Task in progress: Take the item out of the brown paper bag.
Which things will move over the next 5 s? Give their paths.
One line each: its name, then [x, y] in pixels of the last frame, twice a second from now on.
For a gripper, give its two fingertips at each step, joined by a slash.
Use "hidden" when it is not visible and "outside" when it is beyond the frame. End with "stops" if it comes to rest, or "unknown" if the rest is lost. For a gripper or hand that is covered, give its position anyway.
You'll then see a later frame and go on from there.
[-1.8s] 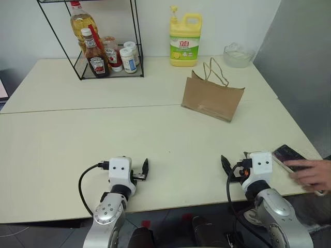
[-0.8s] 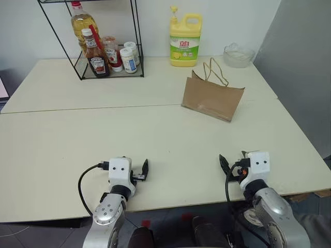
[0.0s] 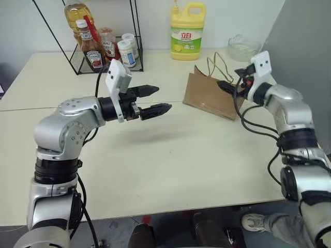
brown paper bag: [212, 97] [212, 97] [212, 97] [212, 97] [212, 97] [212, 97] [208, 94] [180, 96] [153, 106] [148, 114] [153, 127]
left gripper: [159, 89]/[172, 106] [159, 92]/[171, 109] [159, 94]/[172, 110] [159, 92]/[172, 109] [157, 91]/[171, 107] [157, 90]/[170, 107] [154, 94]/[168, 110] [143, 102]/[160, 116] [128, 114]/[148, 124] [123, 114]/[143, 125] [112, 98]/[130, 110]
right gripper: [217, 82]/[234, 71] [200, 74]/[215, 65] [207, 70]/[209, 68] [207, 70]/[209, 68] [203, 74]/[211, 69] [201, 71]/[205, 68] [199, 68]/[201, 66] [170, 69]/[172, 67] [142, 79]/[143, 77] [145, 87]/[151, 76] [163, 99]/[170, 82]

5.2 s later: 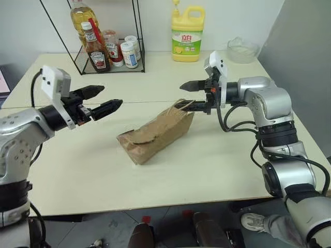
brown paper bag: [157, 133] [156, 134] [152, 134] [150, 134] [148, 135] [147, 136] [149, 131] [152, 120] [156, 109] [156, 104] [150, 106]
left gripper: [104, 87]/[123, 101] [113, 86]/[129, 101] [111, 107]/[126, 123] [101, 120]/[117, 137] [86, 117]/[105, 134] [82, 113]/[102, 130] [80, 111]/[100, 127] [78, 109]/[98, 125] stops
right gripper: [174, 105]/[179, 87] [169, 101]/[176, 83] [153, 117]/[153, 96] [137, 126]/[135, 104] [128, 123]/[127, 110] [129, 115]/[129, 110] [129, 105]/[130, 101] [130, 86]/[132, 83] [133, 73]/[135, 70] [134, 65]/[136, 63] [121, 68]/[123, 66]

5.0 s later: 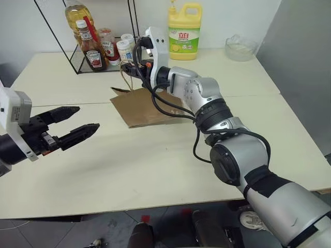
brown paper bag: [150, 106] [151, 110] [156, 110] [157, 111] [161, 110] [167, 110] [165, 117] [164, 136] [165, 143] stops
left gripper: [80, 108]/[100, 125] [81, 110]/[101, 126] [85, 108]/[104, 125] [96, 104]/[113, 121] [88, 98]/[107, 114] [115, 69]/[133, 76] [154, 87]/[148, 109] [154, 112]/[154, 133] [161, 130]/[153, 158] [167, 153]/[156, 177] [173, 156]/[168, 173]
right gripper: [121, 68]/[123, 66] [125, 75]/[127, 72] [144, 90]/[148, 86] [148, 94]/[161, 80] [171, 97]/[182, 80] [184, 122]/[200, 108] [198, 122]/[217, 112] [200, 134]/[218, 122] [201, 148]/[215, 132] [200, 152]/[213, 135] [204, 159]/[217, 141]

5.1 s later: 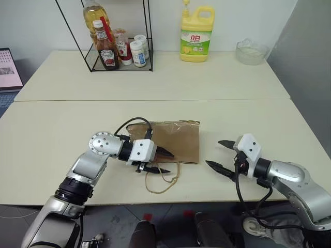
brown paper bag: [164, 143] [164, 138] [163, 135] [164, 133] [166, 130] [170, 130] [171, 131] [172, 131] [173, 130] [175, 129] [177, 131]
left gripper: [174, 156]/[171, 172] [173, 136]/[171, 138] [174, 133]/[173, 135] [176, 130]/[174, 132] [174, 113]/[173, 115] [173, 81]/[173, 83] [172, 84]/[172, 86] [172, 86]/[172, 88] [174, 84]/[174, 86] [176, 84]/[176, 87] [178, 85]/[178, 87]
right gripper: [205, 161]/[218, 142] [199, 160]/[202, 185] [175, 164]/[178, 182] [167, 164]/[169, 171] [169, 162]/[170, 164] [174, 160]/[174, 162] [178, 148]/[180, 142] [176, 137]/[180, 127] [159, 133]/[161, 130] [173, 139]/[176, 128] [177, 141]/[180, 124]

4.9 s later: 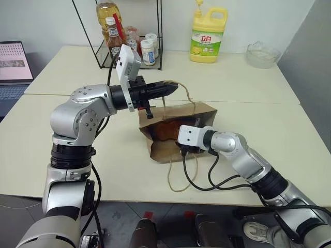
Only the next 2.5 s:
brown paper bag: [176, 131] [180, 129] [183, 127] [186, 130] [185, 127] [185, 125]
orange soda bottle: [173, 130] [184, 127] [195, 124] [215, 122] [240, 126] [260, 130]
right gripper: [174, 141]/[178, 125] [186, 140]/[191, 122] [198, 140]/[203, 119] [216, 141]/[227, 119] [240, 141]/[250, 123] [259, 141]/[269, 127]

